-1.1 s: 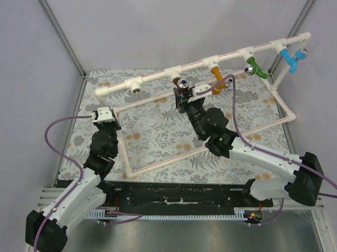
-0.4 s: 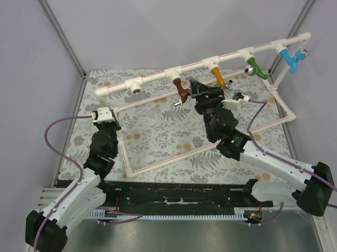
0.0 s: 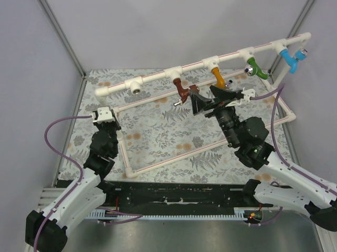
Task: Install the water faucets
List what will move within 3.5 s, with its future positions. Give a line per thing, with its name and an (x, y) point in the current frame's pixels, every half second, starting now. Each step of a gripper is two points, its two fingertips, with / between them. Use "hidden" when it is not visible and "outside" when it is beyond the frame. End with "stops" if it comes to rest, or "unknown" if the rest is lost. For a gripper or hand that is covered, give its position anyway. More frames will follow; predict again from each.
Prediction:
brown faucet: (185, 92) (185, 92) (183, 92) (181, 92) (181, 92) (180, 90) (174, 81) (168, 74)
white pipe frame: (203, 104) (203, 104) (203, 104) (203, 104) (203, 104) (202, 103) (201, 97) (201, 92)
orange faucet: (221, 81) (221, 81) (221, 81) (221, 81) (221, 81) (219, 80) (213, 74) (209, 69)
green faucet: (256, 68) (256, 68) (256, 68) (256, 68) (256, 68) (255, 67) (249, 64) (245, 61)
blue faucet: (293, 60) (293, 60) (293, 60) (293, 60) (293, 60) (293, 60) (289, 58) (286, 57)
left gripper: (100, 106)/(108, 104) (100, 106)/(108, 104) (100, 106)/(108, 104) (100, 106)/(108, 104) (100, 106)/(108, 104) (100, 101)/(109, 100) (98, 85)/(107, 83) (96, 73)/(104, 71)
right gripper: (190, 92)/(211, 87) (188, 87)/(200, 89) (181, 87)/(190, 89) (184, 86)/(189, 92) (195, 87)/(208, 91) (214, 102)/(240, 98) (238, 119)/(257, 119) (245, 126)/(258, 128)

